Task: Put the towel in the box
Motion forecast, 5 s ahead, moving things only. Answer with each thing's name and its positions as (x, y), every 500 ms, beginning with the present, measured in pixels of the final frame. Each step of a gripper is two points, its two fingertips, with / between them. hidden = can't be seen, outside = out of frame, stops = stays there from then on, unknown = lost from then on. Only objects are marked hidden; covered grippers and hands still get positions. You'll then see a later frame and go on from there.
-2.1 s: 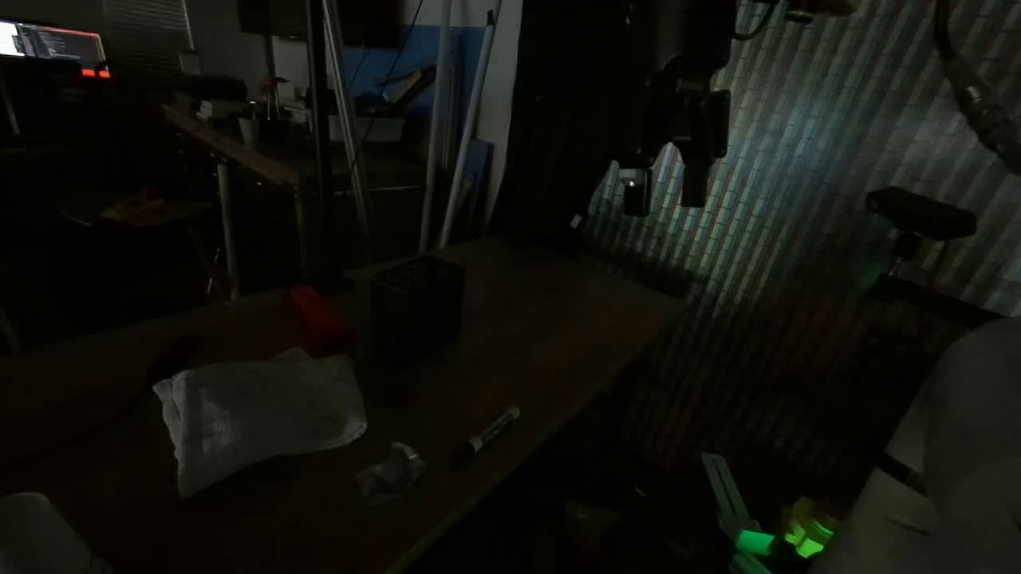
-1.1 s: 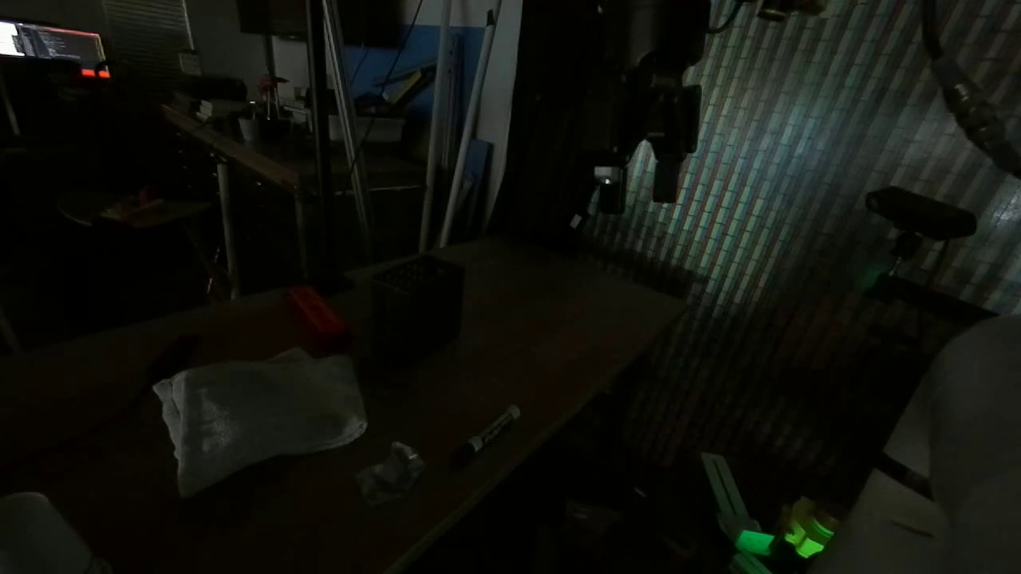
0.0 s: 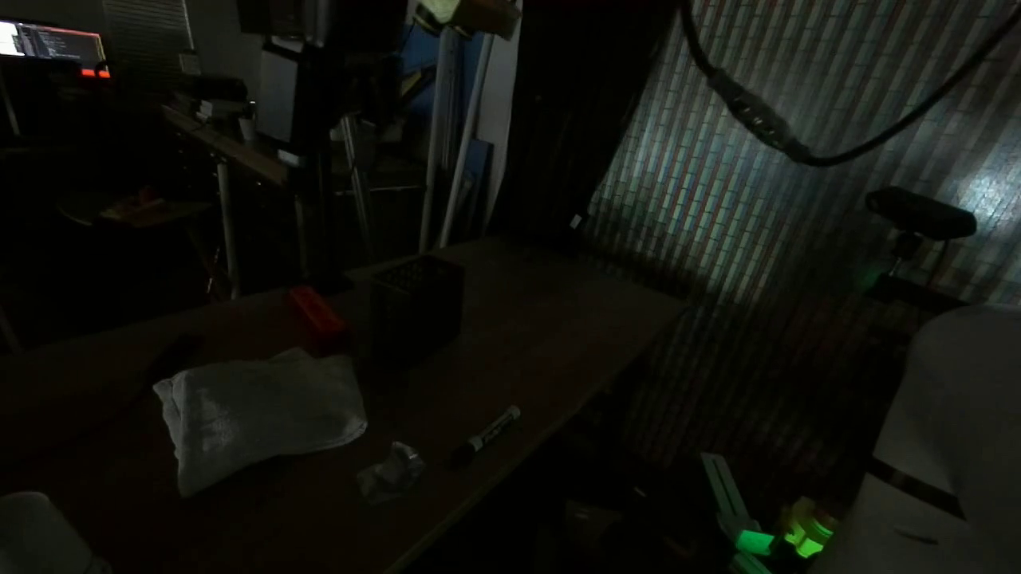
white towel: (258, 415) (258, 415) (258, 415) (258, 415) (263, 410) (269, 406) (274, 402) (344, 325) (413, 249) (423, 261) (427, 274)
black robot gripper: (298, 196)/(349, 188) (218, 281)/(270, 266) (220, 360)/(274, 318) (231, 436)/(279, 386) (242, 423)/(277, 384) (253, 404)/(274, 377) (265, 384)/(271, 370) (335, 306)/(342, 295) (405, 228)/(413, 220) (412, 248)/(420, 240) (413, 282)/(421, 274)

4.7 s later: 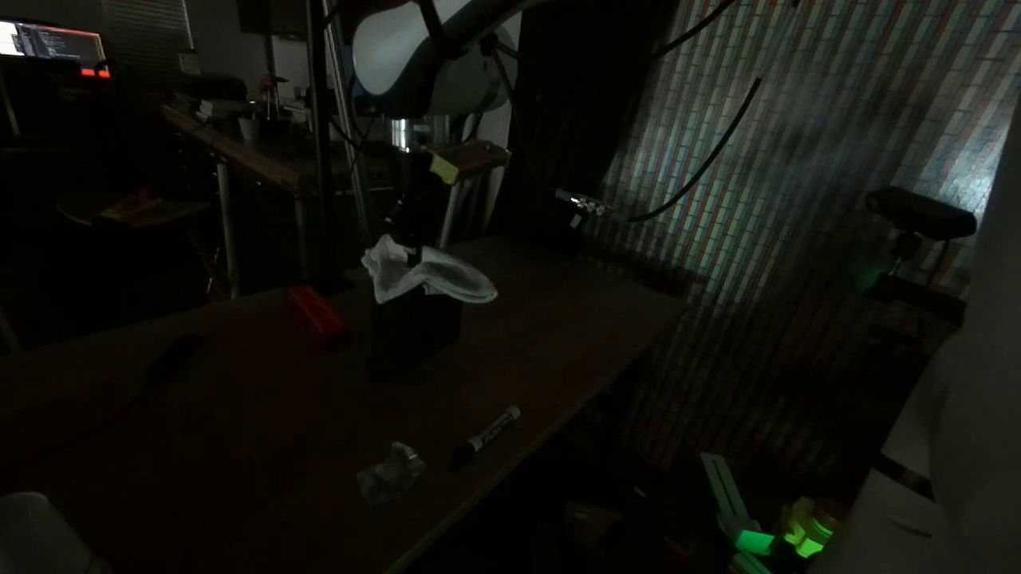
white towel: (424, 273) (429, 275) (423, 287) stops
black box: (418, 309) (423, 314) (421, 319) (426, 322) stops
black robot gripper: (413, 266)/(421, 258) (413, 294)/(421, 287) (413, 311)/(421, 303) (415, 289)/(433, 279) (416, 266)/(445, 255) (424, 239)/(457, 229) (465, 257)/(477, 249) (463, 266)/(472, 258) (455, 272)/(463, 266) (443, 284)/(451, 278) (437, 287)/(445, 281)

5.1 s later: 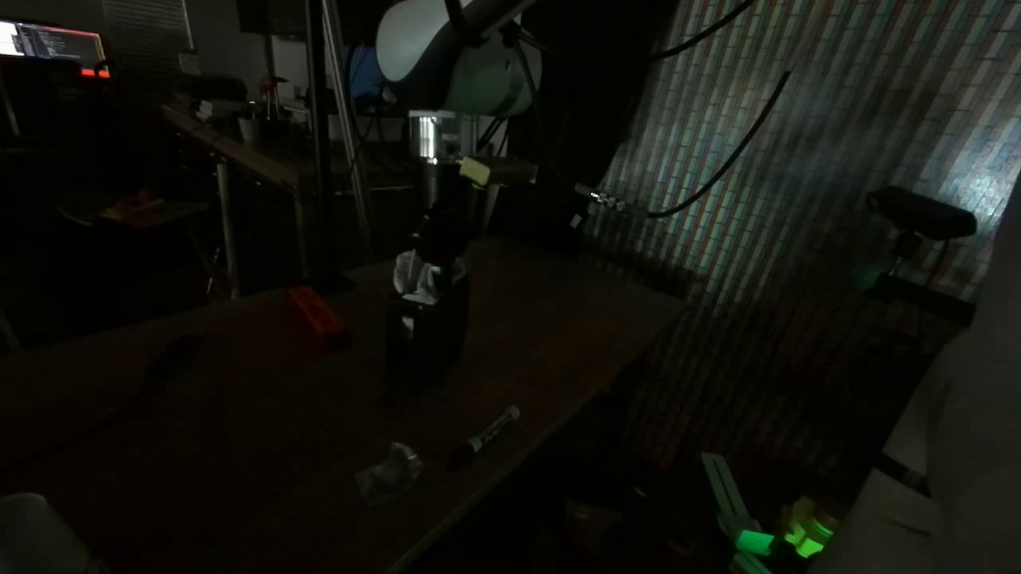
white towel: (426, 293) (423, 300) (419, 307) (418, 321) (421, 333) stops
black robot gripper: (436, 287)/(444, 281) (429, 294)/(437, 287) (422, 300)/(430, 294) (418, 329)/(426, 322) (423, 341)/(431, 335) (426, 311)/(434, 305) (428, 234)/(436, 230) (412, 257)/(420, 252) (411, 276)/(419, 271) (414, 295)/(422, 289) (417, 312)/(425, 306)

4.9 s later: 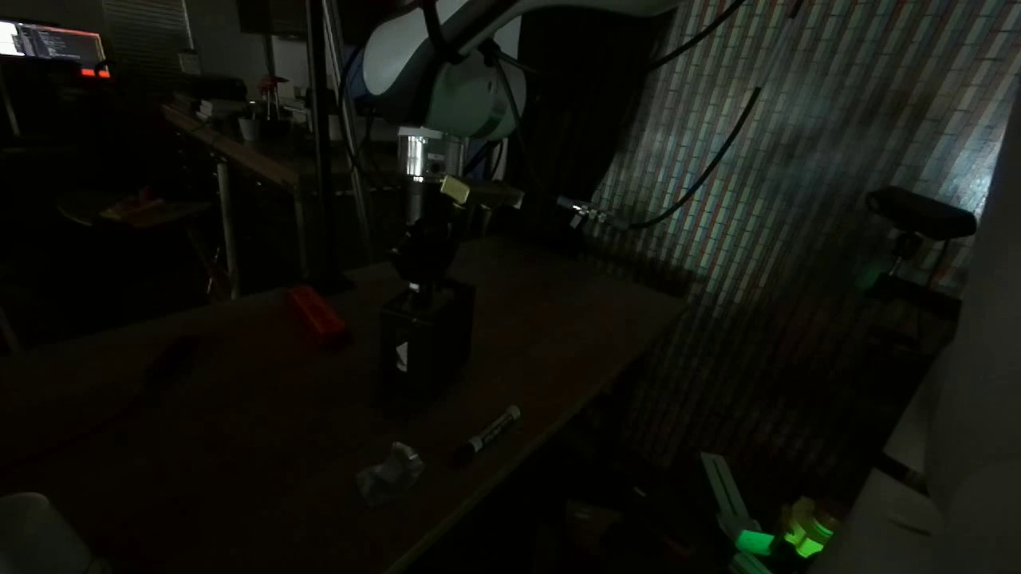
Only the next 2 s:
black robot gripper: (416, 311)/(424, 305) (420, 319)/(428, 312) (423, 326)/(431, 320) (426, 331)/(434, 324) (430, 291)/(438, 286)

